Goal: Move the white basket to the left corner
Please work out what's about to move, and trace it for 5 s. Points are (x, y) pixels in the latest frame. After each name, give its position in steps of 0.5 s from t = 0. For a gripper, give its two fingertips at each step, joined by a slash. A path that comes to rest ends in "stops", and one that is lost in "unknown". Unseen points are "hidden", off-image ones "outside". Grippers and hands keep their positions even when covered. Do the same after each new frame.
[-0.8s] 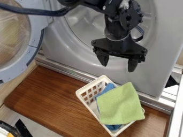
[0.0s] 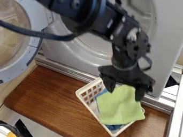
white plastic basket: (110, 105) (110, 105) (110, 105) (110, 105) (111, 106) (115, 109) (114, 109) (107, 99) (99, 89) (88, 80) (66, 80)
green cloth: (120, 105) (120, 105) (120, 105) (120, 104) (120, 105) (122, 108) (122, 107) (115, 96) (108, 84) (99, 74) (77, 72)
blue cloth: (111, 106) (111, 106) (111, 106) (111, 106) (113, 107) (116, 110) (115, 109) (108, 98) (102, 88) (92, 79) (70, 78)
black robot gripper: (111, 92)/(138, 101) (118, 113)/(143, 127) (120, 121)/(143, 135) (118, 121)/(140, 136) (120, 124)/(140, 136) (129, 130)/(140, 136) (130, 128)/(138, 134) (124, 115)/(131, 121) (118, 103)/(125, 108) (109, 92)/(116, 96) (88, 87)/(94, 91)

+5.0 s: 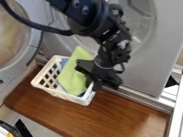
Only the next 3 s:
white plastic basket: (66, 80) (54, 82) (49, 83) stops
green cloth: (77, 72) (63, 74) (58, 76) (57, 77) (58, 78) stops
blue cloth: (70, 78) (58, 80) (53, 81) (54, 82) stops
black robot gripper: (88, 87)/(94, 91) (75, 89)/(81, 92) (69, 89)/(75, 92) (66, 88)/(75, 92) (62, 86)/(81, 94) (69, 87)/(89, 94) (74, 81)/(96, 87)

